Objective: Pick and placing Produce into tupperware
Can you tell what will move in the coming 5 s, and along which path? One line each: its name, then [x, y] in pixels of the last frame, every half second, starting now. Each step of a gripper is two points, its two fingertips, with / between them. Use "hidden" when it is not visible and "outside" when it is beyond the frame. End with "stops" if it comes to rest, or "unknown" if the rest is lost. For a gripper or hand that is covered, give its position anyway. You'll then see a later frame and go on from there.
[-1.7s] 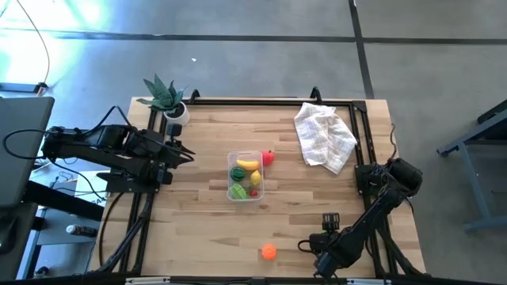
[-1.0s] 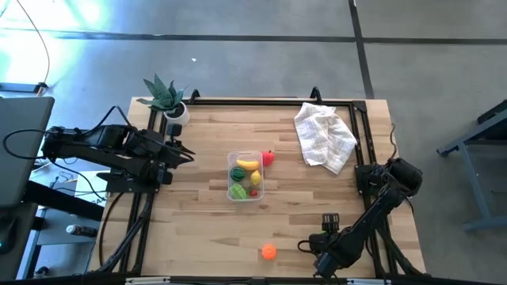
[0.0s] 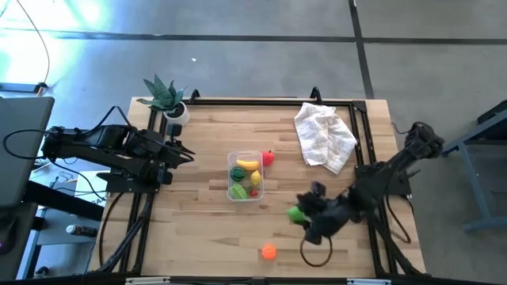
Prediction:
green lime: [296, 214] [264, 190] [239, 170] [241, 173] [242, 180] [242, 186] [243, 186] [245, 186] [248, 186] stops
robot's right gripper: [295, 222]/[297, 208] [255, 182]/[258, 171] [237, 175]/[240, 166] [244, 178]/[248, 170] [247, 188]/[250, 180] [248, 190]/[251, 181] [247, 191]/[251, 180] [247, 191]/[252, 180] [254, 189]/[261, 177] [277, 218]/[287, 207] [274, 256]/[281, 244]

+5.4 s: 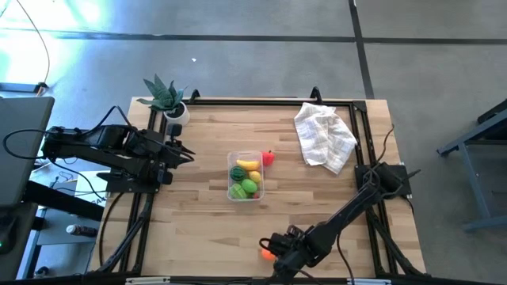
robot's right gripper: [274, 264]/[279, 251] [271, 262]/[278, 244] [267, 264]/[272, 245] [268, 264]/[271, 245] [268, 263]/[271, 246] [266, 259]/[269, 245] [266, 257]/[268, 245] [265, 258]/[267, 245] [262, 259]/[264, 245] [249, 220]/[252, 206] [239, 171]/[245, 159]

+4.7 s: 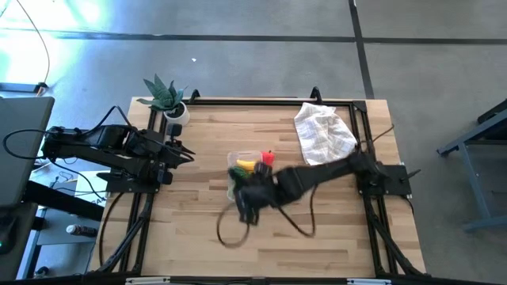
robot's right gripper: [241, 200]/[246, 186] [240, 168]/[247, 157] [241, 184]/[246, 173] [239, 188]/[244, 177] [239, 190]/[244, 180] [239, 190]/[244, 179] [238, 191]/[244, 178] [238, 190]/[245, 178] [246, 175]/[253, 162] [259, 154]/[272, 145] [265, 145]/[280, 143]

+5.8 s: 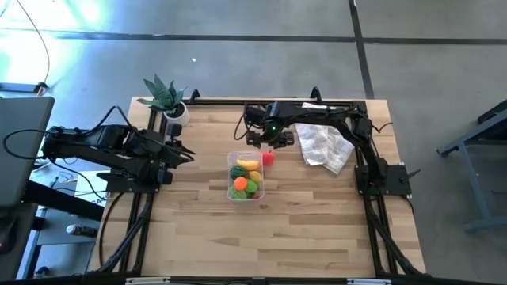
green lime: [250, 186] [250, 186] [250, 186] [248, 189] [247, 192] [246, 194] stops
orange: [240, 184] [240, 184] [240, 184] [239, 186] [237, 189] [236, 191] stops
clear plastic container: [246, 176] [246, 176] [246, 176] [244, 179] [242, 182] [241, 184] stops
robot's right gripper: [260, 148]/[273, 149] [260, 150]/[273, 154] [262, 152]/[275, 156] [260, 154]/[273, 158] [260, 157]/[273, 161] stops

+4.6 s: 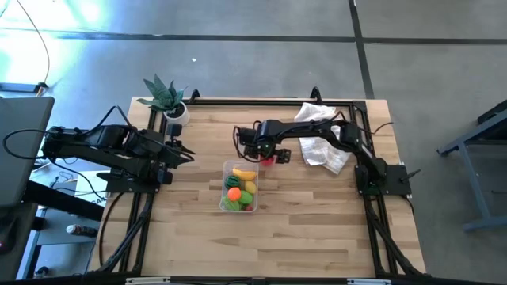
red apple: [267, 159] [267, 159] [267, 159] [267, 159] [267, 159] [267, 156] [266, 152] [265, 149] [257, 160] [247, 171] [241, 177]
robot's right gripper: [258, 159]/[275, 163] [258, 159]/[274, 163] [258, 159]/[274, 163] [259, 159]/[273, 162] [260, 159]/[272, 162] [260, 159]/[272, 162] [259, 155]/[271, 158] [257, 148]/[270, 149] [248, 163]/[257, 154] [245, 179]/[248, 166] [240, 185]/[243, 172]

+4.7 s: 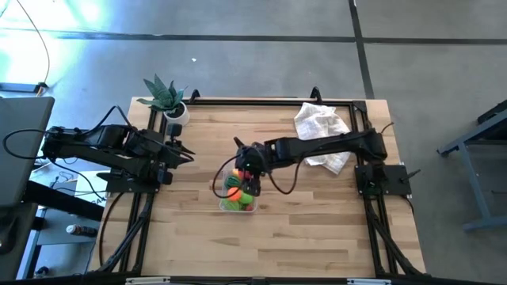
robot's right gripper: [243, 181]/[246, 168] [239, 187]/[242, 174] [240, 185]/[243, 174] [240, 185]/[244, 174] [240, 186]/[245, 173] [240, 188]/[245, 174] [243, 180]/[249, 165] [276, 157]/[283, 139] [304, 167]/[314, 150] [333, 171]/[332, 152] [348, 167]/[337, 152]

